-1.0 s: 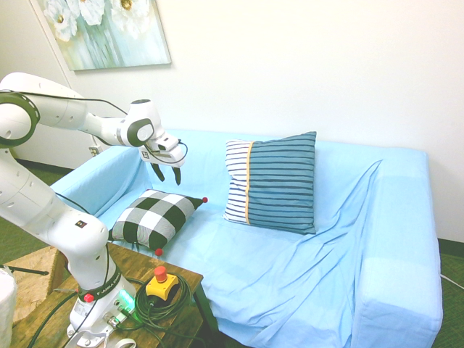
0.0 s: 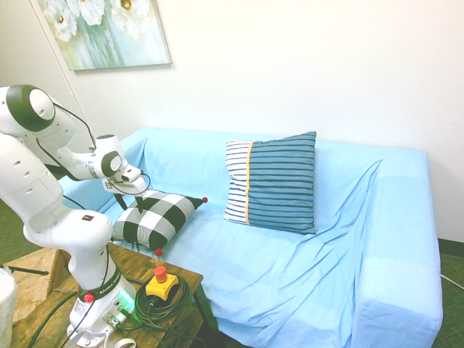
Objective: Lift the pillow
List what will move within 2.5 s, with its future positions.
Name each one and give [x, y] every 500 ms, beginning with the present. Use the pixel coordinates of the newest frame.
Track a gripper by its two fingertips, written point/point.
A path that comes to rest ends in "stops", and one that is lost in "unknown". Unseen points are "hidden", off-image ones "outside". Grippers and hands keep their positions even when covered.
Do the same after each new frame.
black and white checkered pillow: [154, 219] [154, 219] [154, 219] [156, 217] [163, 200] [175, 184]
gripper: [141, 212]/[127, 209] [138, 240]/[125, 237] [141, 253]/[128, 249] [147, 247]/[134, 243] [160, 206]/[147, 204] [179, 172]/[166, 170]

